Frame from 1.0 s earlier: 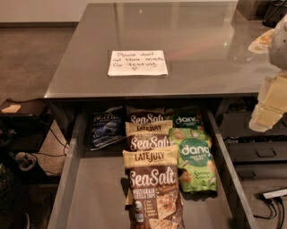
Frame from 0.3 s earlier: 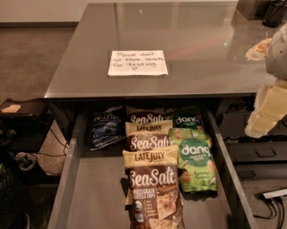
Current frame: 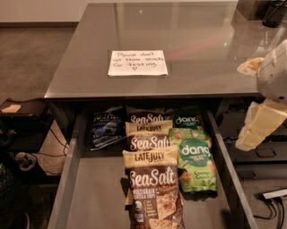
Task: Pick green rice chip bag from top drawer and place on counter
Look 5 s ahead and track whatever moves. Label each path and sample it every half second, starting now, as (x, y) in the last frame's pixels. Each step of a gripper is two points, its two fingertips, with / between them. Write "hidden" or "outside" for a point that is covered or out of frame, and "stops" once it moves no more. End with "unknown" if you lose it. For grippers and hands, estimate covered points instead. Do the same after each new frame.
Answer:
robot gripper: (239, 69)/(242, 148) (220, 87)/(224, 162) (206, 104)/(210, 174) (194, 125)/(201, 192) (190, 132)/(200, 199) (190, 134)/(202, 201) (189, 138)/(204, 204) (191, 141)/(204, 205) (192, 144)/(204, 207) (195, 142)/(203, 203) (195, 140)/(201, 199)

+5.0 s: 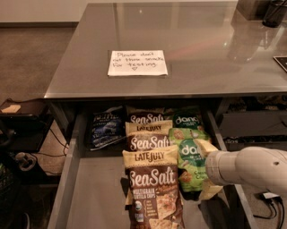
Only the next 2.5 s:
green rice chip bag: (194, 160) (194, 160) (194, 158) (192, 157) (189, 153) (188, 151)
brown sea salt tortilla chip bag: (154, 190) (154, 190) (154, 190) (154, 190) (150, 189) (147, 188)
robot gripper: (195, 140)/(201, 199) (194, 142)/(200, 197) (194, 145)/(199, 192) (191, 146)/(197, 190) (189, 143)/(195, 187) (188, 140)/(195, 186)

